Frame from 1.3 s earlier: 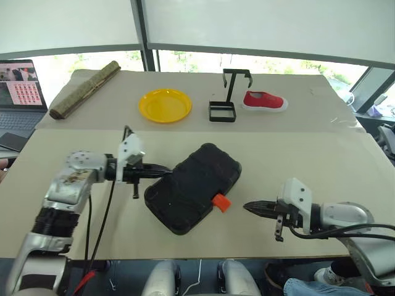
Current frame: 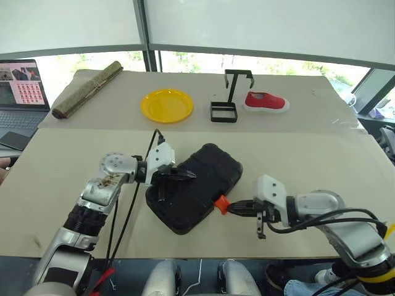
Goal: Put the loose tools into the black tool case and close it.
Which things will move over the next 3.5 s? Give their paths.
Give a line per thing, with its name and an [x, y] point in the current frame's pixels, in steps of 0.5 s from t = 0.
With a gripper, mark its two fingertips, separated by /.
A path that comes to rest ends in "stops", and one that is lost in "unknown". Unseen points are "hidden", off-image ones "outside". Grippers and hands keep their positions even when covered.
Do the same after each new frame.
orange case latch: [222, 204] [221, 205] [220, 205] [218, 202] [216, 199] [215, 199] [216, 199] [213, 197]
right gripper: [226, 208]/[227, 210] [224, 212]/[224, 214] [221, 215]/[222, 217] [218, 210]/[219, 211] [216, 204]/[216, 206] [211, 198]/[212, 200] [215, 203]/[216, 204] [213, 202]/[213, 203]

